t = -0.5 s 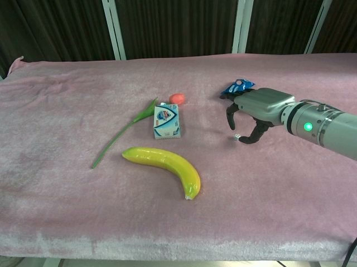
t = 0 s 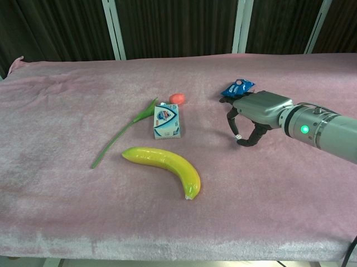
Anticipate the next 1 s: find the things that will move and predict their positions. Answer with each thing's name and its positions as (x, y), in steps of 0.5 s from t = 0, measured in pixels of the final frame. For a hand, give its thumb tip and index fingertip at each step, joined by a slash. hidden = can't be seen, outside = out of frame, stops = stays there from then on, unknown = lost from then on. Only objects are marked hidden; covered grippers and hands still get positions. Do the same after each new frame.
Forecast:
small white die: (238, 137) (235, 131) (261, 126)
robot hand: (238, 141)/(237, 135) (231, 134)/(237, 129) (274, 93)/(258, 34)

